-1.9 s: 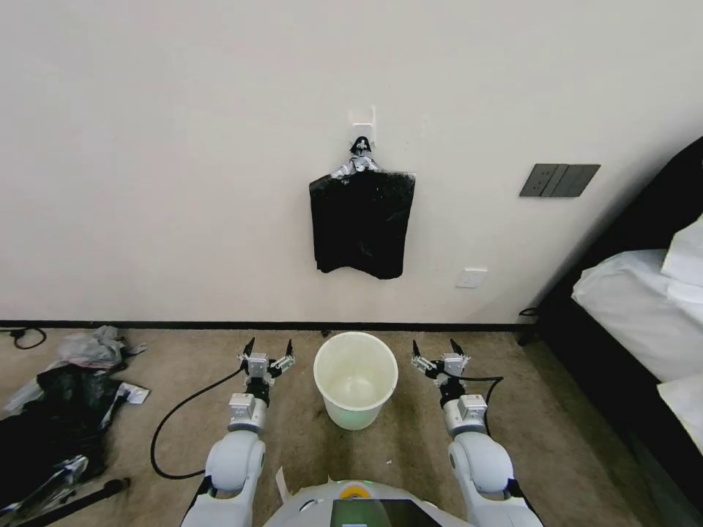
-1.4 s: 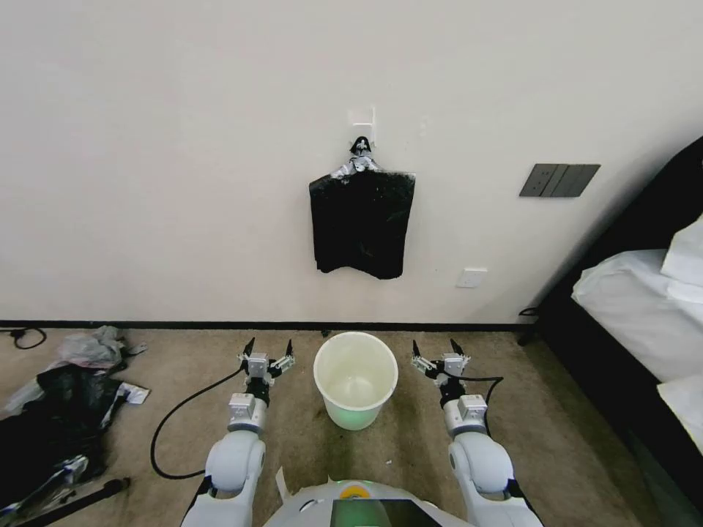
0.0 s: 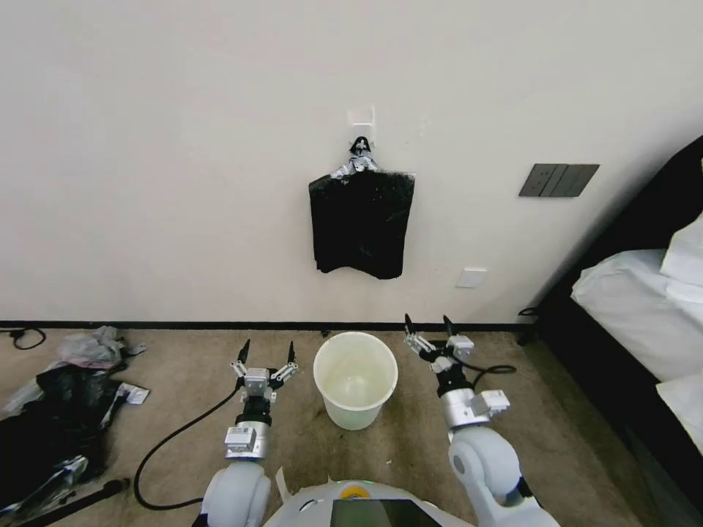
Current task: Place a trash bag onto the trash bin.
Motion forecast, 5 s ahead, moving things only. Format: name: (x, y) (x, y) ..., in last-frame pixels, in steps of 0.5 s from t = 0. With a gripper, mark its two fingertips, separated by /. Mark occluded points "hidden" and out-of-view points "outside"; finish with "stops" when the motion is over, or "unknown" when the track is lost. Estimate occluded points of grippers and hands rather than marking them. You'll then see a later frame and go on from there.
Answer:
robot's right gripper: (442, 315)/(406, 313) (396, 269)/(375, 259) (366, 220)/(353, 195) (363, 175)/(354, 141) (361, 167)/(353, 132) (361, 160)/(352, 125) (358, 158)/(352, 135) (357, 151)/(356, 147) (359, 155)/(359, 155) (361, 209)/(360, 209) (359, 243)/(359, 243)

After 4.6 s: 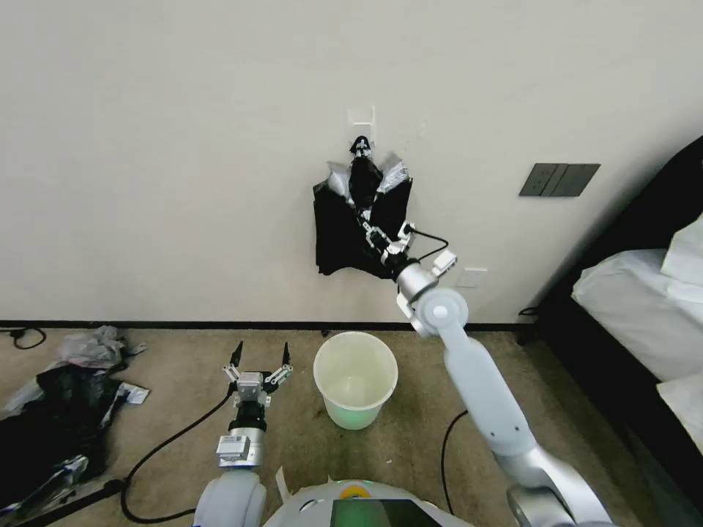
robot's left gripper: (243, 343)/(286, 343) (244, 342)/(287, 343) (249, 342)/(292, 343) (250, 342)/(293, 343) (250, 341)/(293, 342) (251, 341)/(294, 342) (248, 333)/(291, 335) (266, 291)/(311, 304) (296, 236)/(337, 268) (329, 218)/(359, 258) (355, 218)/(375, 261)
robot's right gripper: (360, 216)/(360, 216) (359, 249)/(359, 249) (358, 286)/(357, 286) (353, 300)/(353, 300) (352, 308)/(351, 308) (348, 315)/(348, 315) (351, 300)/(351, 300) (358, 266)/(358, 266) (362, 267)/(361, 267) (367, 265)/(367, 265) (373, 264)/(373, 264)

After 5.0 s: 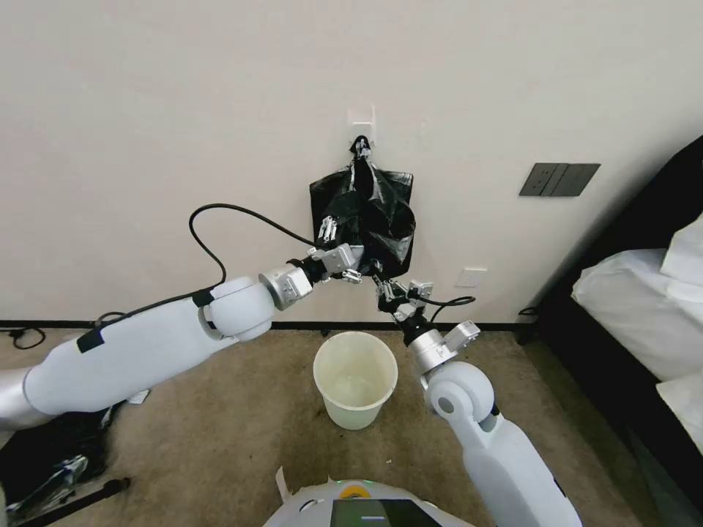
robot's left gripper: (355, 218)/(375, 261) (352, 227)/(370, 268) (346, 222)/(366, 262) (333, 218)/(359, 256) (331, 230)/(358, 270) (325, 223)/(355, 261) (332, 221)/(360, 256) (342, 232)/(365, 260) (351, 240)/(356, 245) (346, 233)/(346, 233) (344, 234)/(344, 234)
robot's right gripper: (373, 264)/(373, 264) (374, 264)/(374, 264) (377, 262)/(377, 262) (378, 263)/(378, 263) (376, 263)/(376, 263) (374, 264)/(374, 264) (379, 263)/(378, 263) (381, 262)/(381, 262) (383, 260)/(382, 260) (399, 265)/(393, 265) (433, 250)/(400, 260)

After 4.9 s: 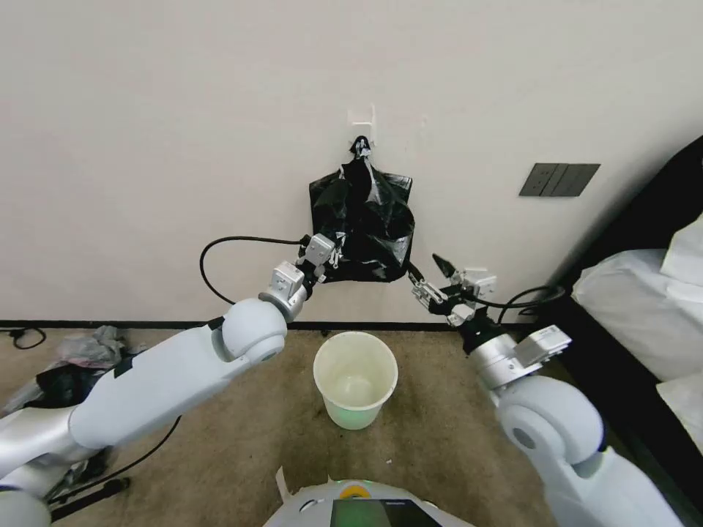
black plastic trash bag: (365, 225) (366, 225) (366, 225) (365, 226) (364, 226) (364, 229) (366, 249) (368, 271) (366, 292) (367, 310) (363, 325)
robot's left gripper: (343, 234)/(343, 234) (346, 236)/(346, 236) (349, 235)/(349, 235) (351, 232)/(351, 232) (340, 236)/(340, 236) (324, 242)/(324, 242) (314, 252)/(314, 252) (319, 268)/(320, 268) (325, 286)/(325, 286) (331, 296)/(331, 296) (332, 315)/(332, 315)
robot's right gripper: (435, 257)/(409, 263) (411, 226)/(370, 248) (402, 221)/(368, 243) (396, 235)/(384, 246) (396, 235)/(396, 235) (403, 222)/(403, 222) (413, 254)/(413, 254) (420, 267)/(420, 267) (416, 290)/(416, 290) (412, 305)/(412, 305) (403, 324)/(403, 324)

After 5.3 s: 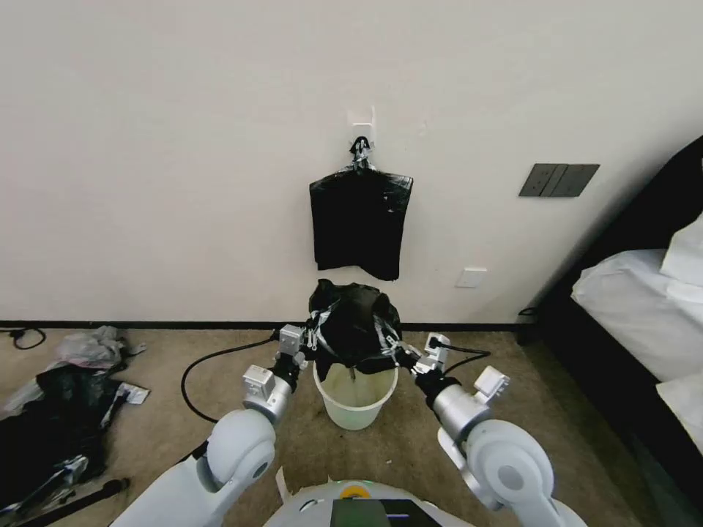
black plastic trash bag: (356, 327) (361, 346) (362, 362) (359, 375) (355, 383) (351, 384) (351, 385) (351, 386) (353, 388) stops
robot's left gripper: (321, 313)/(321, 313) (329, 341)/(329, 341) (322, 370)/(322, 370) (314, 385)/(314, 385) (311, 395)/(311, 395) (314, 388)/(314, 388) (315, 388)/(320, 389) (294, 394)/(317, 397) (283, 393)/(319, 398) (270, 382)/(309, 388) (242, 366)/(283, 365)
robot's right gripper: (389, 330)/(388, 330) (400, 360)/(400, 360) (403, 386)/(403, 386) (397, 407)/(397, 407) (393, 412)/(393, 412) (388, 404)/(388, 404) (387, 403)/(387, 403) (397, 410)/(384, 405) (416, 416)/(383, 410) (419, 404)/(383, 405) (412, 331)/(381, 342)

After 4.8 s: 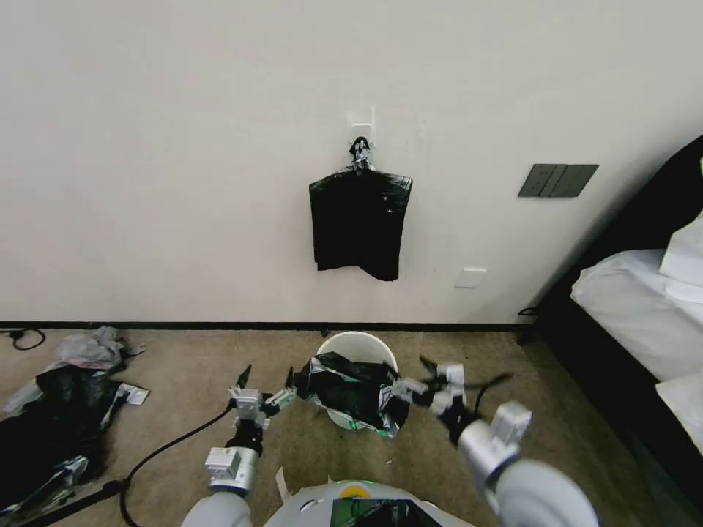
black plastic trash bag: (355, 391) (355, 391) (355, 391) (355, 391) (355, 391) (355, 390) (355, 388) (356, 380) (360, 370) (360, 374) (357, 380)
pale green trash bin: (355, 379) (355, 379) (355, 379) (355, 379) (355, 379) (356, 377) (357, 373) (363, 363) (373, 357) (379, 364) (378, 374)
robot's left gripper: (249, 366)/(290, 367) (237, 368)/(279, 369) (236, 378)/(278, 379) (234, 381)/(278, 381) (232, 380)/(277, 379) (231, 380)/(276, 379) (230, 380)/(275, 379) (230, 376)/(274, 374) stops
robot's right gripper: (420, 352)/(385, 357) (403, 319)/(379, 335) (377, 322)/(360, 340) (376, 327)/(363, 346) (366, 338)/(362, 347) (364, 343)/(363, 344) (364, 341)/(364, 341) (382, 327)/(382, 327) (399, 325)/(398, 326) (412, 352)/(411, 352) (416, 364)/(415, 364)

